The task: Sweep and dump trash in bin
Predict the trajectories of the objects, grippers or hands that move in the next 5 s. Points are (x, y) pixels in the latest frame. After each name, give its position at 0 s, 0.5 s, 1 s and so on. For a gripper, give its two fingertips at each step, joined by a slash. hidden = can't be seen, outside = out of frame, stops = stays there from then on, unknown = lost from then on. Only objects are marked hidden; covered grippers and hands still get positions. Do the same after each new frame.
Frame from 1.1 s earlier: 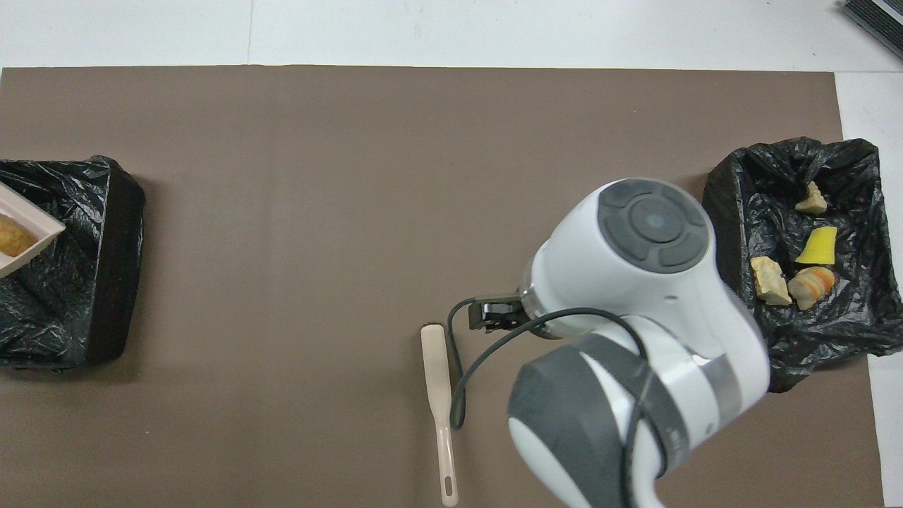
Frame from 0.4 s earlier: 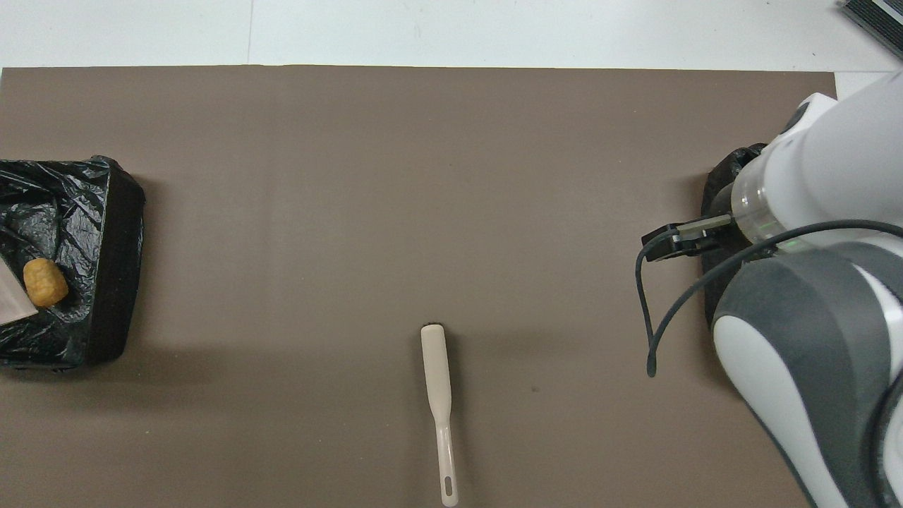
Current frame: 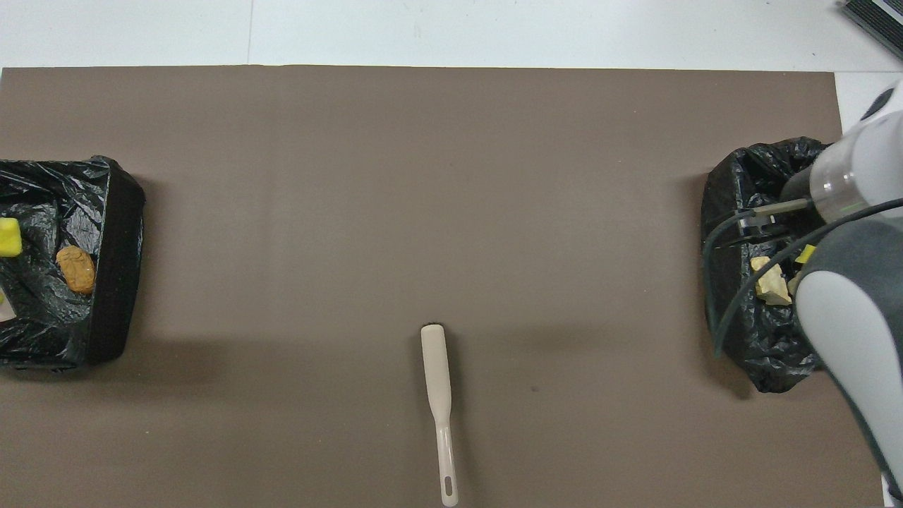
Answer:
beige dustpan: (3, 305) (3, 267) (26, 191) (176, 143) (324, 153) (400, 187) (433, 201) (439, 207) stops
yellow sponge piece: (7, 237) (6, 255) (6, 255) (6, 255) hidden (6, 255) (6, 255) (6, 255) (6, 255) (6, 255) hidden
robot's left gripper: outside outside outside (88, 225)/(66, 210) (301, 237)/(279, 233) (430, 269)/(410, 270) (436, 264)/(418, 264) (448, 272)/(430, 273) (455, 247)/(408, 249) (371, 198)/(315, 206) (228, 199)/(161, 198)
robot's right gripper: (839, 230)/(761, 235) (885, 242)/(803, 244) (879, 247)/(798, 248) stops

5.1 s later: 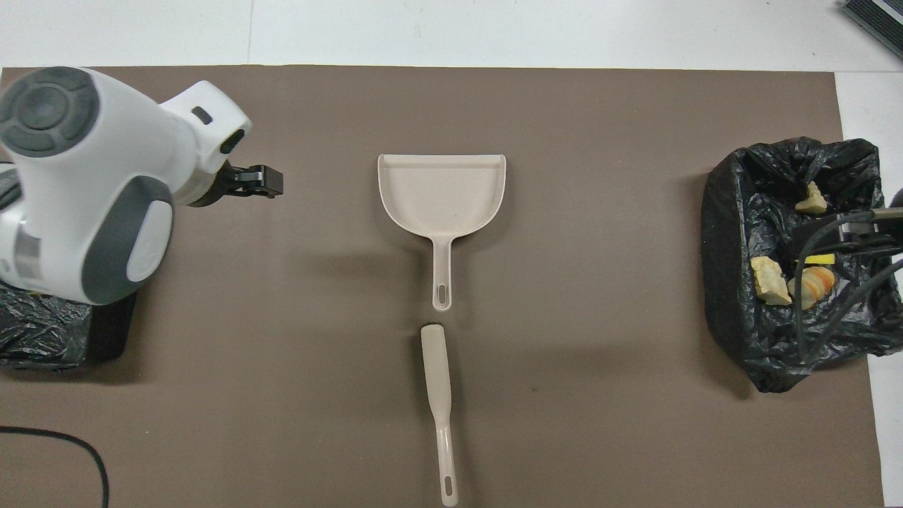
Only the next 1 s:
robot's left gripper: (211, 203)/(143, 202) (148, 224)/(68, 227) (108, 254)/(20, 258)

